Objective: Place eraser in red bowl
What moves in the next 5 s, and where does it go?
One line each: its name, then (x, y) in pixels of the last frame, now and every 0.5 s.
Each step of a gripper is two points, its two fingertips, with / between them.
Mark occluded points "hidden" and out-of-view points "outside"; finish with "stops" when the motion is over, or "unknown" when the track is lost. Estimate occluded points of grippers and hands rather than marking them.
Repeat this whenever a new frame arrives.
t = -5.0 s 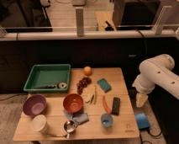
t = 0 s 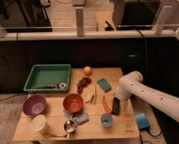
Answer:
black eraser: (116, 106) (114, 105) (112, 104) (111, 103) (109, 102) (107, 101) (106, 100) (104, 99) (102, 98) (100, 97) (99, 96)
robot's right gripper: (122, 109)/(111, 93) (122, 109)/(112, 94) (121, 107)/(113, 96) (118, 103)/(116, 100) (117, 100)/(116, 98) (113, 97)/(112, 96) (112, 100)/(105, 92) (109, 100)/(102, 91) (104, 96)/(102, 94) (101, 99)/(97, 94) (97, 99)/(94, 95)

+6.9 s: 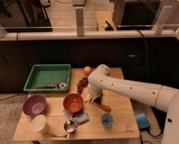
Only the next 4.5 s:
black eraser: (99, 96) (99, 96) (98, 96) (97, 96) (96, 96) (95, 97) (95, 97) (94, 98) (92, 99) (92, 99)
red chili pepper: (103, 107) (103, 107) (103, 107) (101, 107) (99, 107) (98, 108) (98, 109) (100, 107) (101, 105) (99, 103)
robot's right gripper: (97, 103)/(85, 89) (99, 103)/(86, 90) (103, 102)/(89, 90) (102, 100)/(89, 89) (98, 97)/(93, 93) (96, 100)/(92, 96) (99, 102)/(91, 95) (95, 98)/(91, 96) (96, 101)/(88, 95) (94, 99)/(88, 95)

